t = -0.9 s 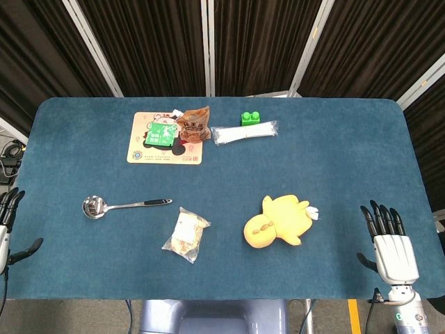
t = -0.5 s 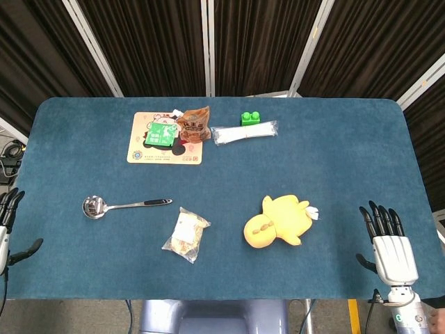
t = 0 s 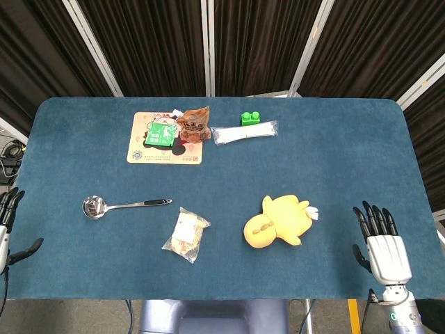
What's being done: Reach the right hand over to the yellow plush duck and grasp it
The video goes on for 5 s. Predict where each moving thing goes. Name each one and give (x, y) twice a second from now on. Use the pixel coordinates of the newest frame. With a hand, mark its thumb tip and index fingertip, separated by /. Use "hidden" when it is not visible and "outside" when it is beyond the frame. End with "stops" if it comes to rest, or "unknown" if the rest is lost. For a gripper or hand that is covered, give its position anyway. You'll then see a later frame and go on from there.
yellow plush duck: (280, 221) (280, 221) (280, 221) (280, 221) (280, 220) (284, 215) (285, 220) (286, 222) (285, 219) (288, 213) (287, 217)
left robot hand: (42, 239)/(24, 191) (43, 239)/(26, 191) (46, 239)/(30, 192) (47, 239)/(32, 192) (45, 238)/(30, 191) (46, 239)/(30, 191) stops
right robot hand: (354, 245)/(354, 207) (340, 241)/(328, 207) (304, 240)/(290, 209) (280, 241)/(264, 212) (276, 236)/(263, 209) (287, 226)/(277, 197) (284, 234)/(272, 205) (276, 246)/(260, 220) (275, 238)/(260, 210) (288, 223)/(277, 194) (287, 230)/(275, 201)

